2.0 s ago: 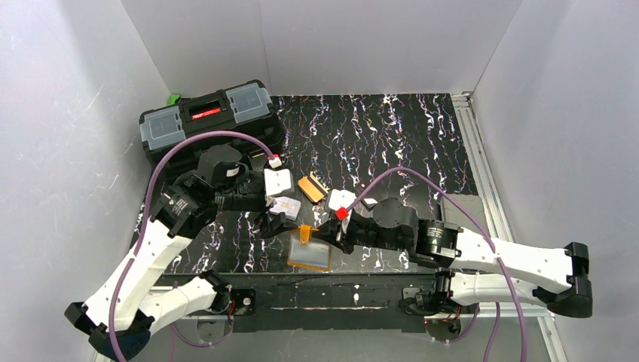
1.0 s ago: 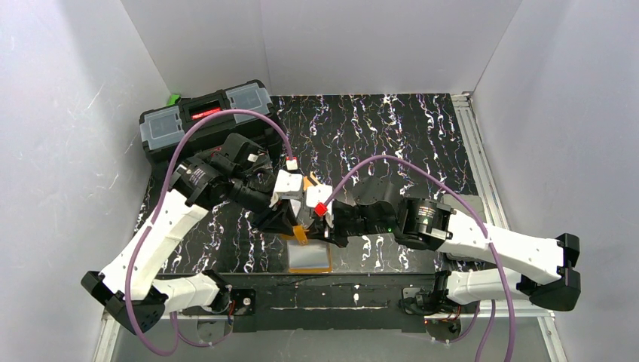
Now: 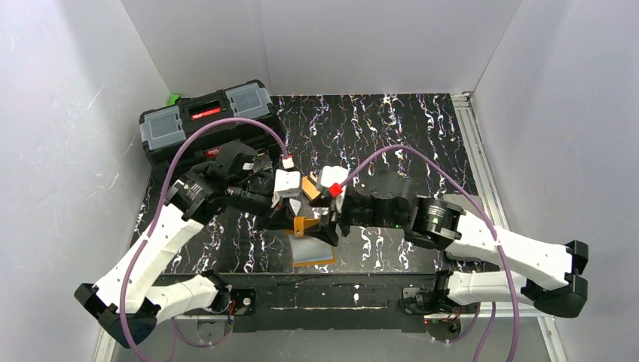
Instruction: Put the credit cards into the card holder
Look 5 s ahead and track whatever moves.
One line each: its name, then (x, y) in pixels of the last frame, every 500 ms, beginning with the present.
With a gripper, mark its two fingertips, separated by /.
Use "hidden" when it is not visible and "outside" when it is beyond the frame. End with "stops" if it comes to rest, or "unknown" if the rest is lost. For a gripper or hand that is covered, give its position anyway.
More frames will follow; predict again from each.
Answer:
orange card holder: (313, 243) (324, 207) (327, 194) (326, 185) (327, 183) (327, 180) (321, 179) (320, 184) (321, 182) (323, 197) (323, 206)
robot's left gripper: (302, 227)/(302, 227) (308, 200)/(308, 200) (309, 188)/(309, 188) (309, 183)/(309, 183) (308, 184)/(309, 187) (312, 187)/(317, 212) (297, 166)/(313, 195) (296, 166)/(314, 193) (298, 175)/(311, 194) (293, 167)/(307, 187) (307, 165)/(318, 187)
robot's right gripper: (303, 230)/(309, 204) (335, 222)/(349, 203) (345, 213)/(362, 197) (338, 205)/(348, 195) (337, 200)/(338, 199) (331, 189)/(332, 189) (326, 190)/(327, 190) (326, 197)/(327, 197) (335, 204)/(336, 204) (340, 212)/(341, 211) (338, 215)/(339, 214)

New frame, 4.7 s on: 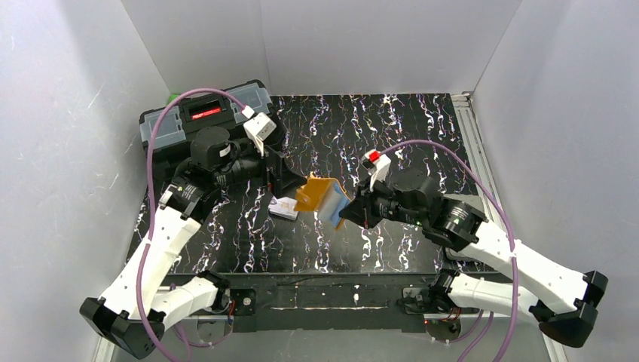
orange card holder: (323, 201) (323, 209) (321, 215) (321, 214) (323, 213) (325, 217) (321, 214) (316, 210) (316, 212) (318, 214) (320, 216)
robot's left gripper: (290, 163)/(306, 183) (312, 169)/(323, 191) (314, 175)/(326, 194) (316, 193)/(324, 214) (309, 193)/(318, 217) (307, 183)/(317, 209) (323, 199)/(320, 238) (330, 224)/(318, 259) (327, 219)/(316, 253) (319, 208)/(316, 243) (314, 204)/(314, 239)
robot's right gripper: (340, 212)/(341, 212) (338, 216)/(339, 215) (334, 221)/(335, 220) (335, 219)/(336, 219) (340, 220)/(341, 219) (344, 226)/(345, 225) (334, 215)/(335, 214) (329, 217)/(330, 216) (329, 219)/(330, 218) (332, 222)/(333, 221) (335, 226)/(336, 225)

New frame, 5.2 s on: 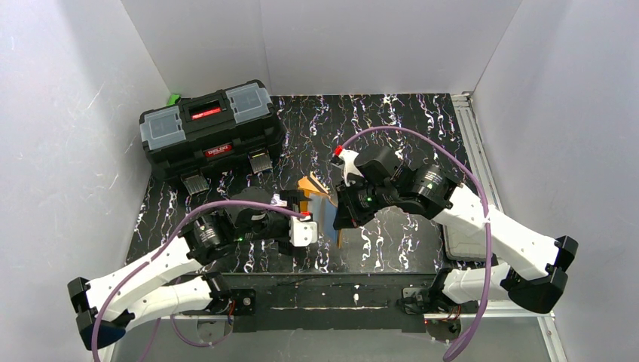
orange card holder: (321, 217) (325, 219) (325, 219) (322, 221) (317, 223) (313, 220) (309, 215) (309, 214) (311, 213) stops
robot's left gripper: (314, 203)/(314, 238) (309, 185)/(315, 219) (309, 182)/(315, 216) (316, 195)/(316, 229) (322, 202)/(317, 235) (334, 232)/(320, 255) (332, 235)/(318, 257) (332, 235)/(319, 256) (327, 227)/(317, 250) (327, 219)/(318, 244) (330, 211)/(326, 237)

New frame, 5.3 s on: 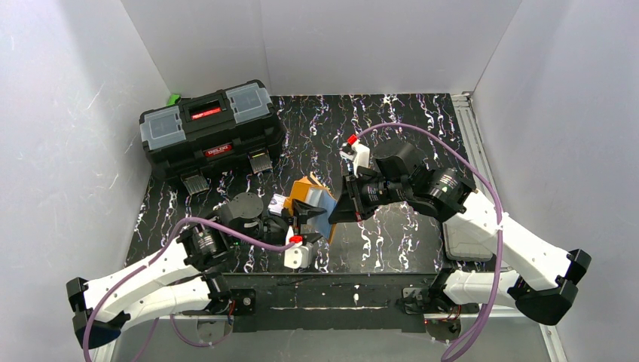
orange card holder: (313, 209) (312, 210) (312, 212) (313, 217) (314, 223) (314, 229) (316, 242) (316, 253) (320, 251) (322, 251) (325, 250)
robot's left gripper: (328, 215)/(326, 234) (326, 221)/(324, 233) (324, 223)/(322, 234) (325, 223)/(322, 236) (324, 216)/(324, 226) (319, 205)/(322, 216) (317, 235)/(316, 245) (324, 251)/(322, 255) (313, 255)/(312, 255) (311, 257)/(311, 258) (315, 238)/(315, 238)
robot's right gripper: (330, 220)/(330, 219) (330, 219)/(331, 219) (331, 221)/(331, 220) (330, 221)/(331, 220) (334, 224)/(335, 223) (334, 236)/(335, 235) (335, 254)/(336, 253) (335, 253)/(336, 252) (336, 248)/(345, 244) (337, 239)/(349, 235) (330, 220)/(345, 215)

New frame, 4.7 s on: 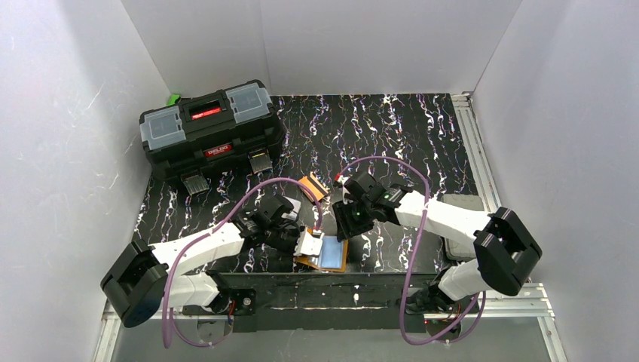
robot's left gripper: (311, 257)/(311, 258) (315, 238)/(315, 239) (306, 186)/(306, 187) (308, 185)/(309, 187) (309, 182)/(310, 185) (276, 189)/(279, 195) (271, 198)/(279, 208) (276, 205)/(280, 210) (274, 205)/(275, 206) (269, 203)/(271, 204) (268, 201)/(271, 203)
robot's right gripper: (337, 239)/(349, 235) (330, 220)/(345, 216) (320, 192)/(338, 190) (317, 187)/(335, 186) (317, 182)/(334, 183) (296, 195)/(312, 192) (290, 201)/(306, 196) (295, 208)/(308, 204) (293, 209)/(304, 205) (292, 210)/(303, 206) (289, 196)/(300, 192)

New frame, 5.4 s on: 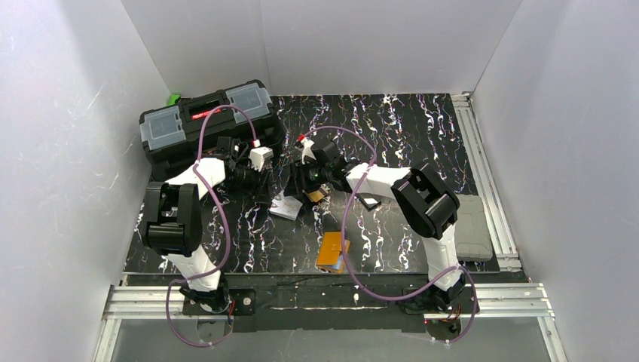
robot's left gripper: (267, 199)/(273, 202) (271, 202)/(277, 207) (272, 203)/(278, 208) (273, 203)/(280, 209) (273, 203)/(280, 208) (273, 203)/(280, 208) (274, 199)/(280, 204) (280, 195)/(286, 200) stops
robot's right gripper: (284, 193)/(294, 190) (284, 195)/(291, 193) (285, 198)/(291, 196) (284, 197)/(294, 195) (284, 202)/(296, 199) (286, 204)/(299, 199) (286, 206)/(299, 199) (287, 206)/(300, 199) (290, 207)/(302, 201) (296, 202)/(306, 201) (297, 201)/(303, 201)

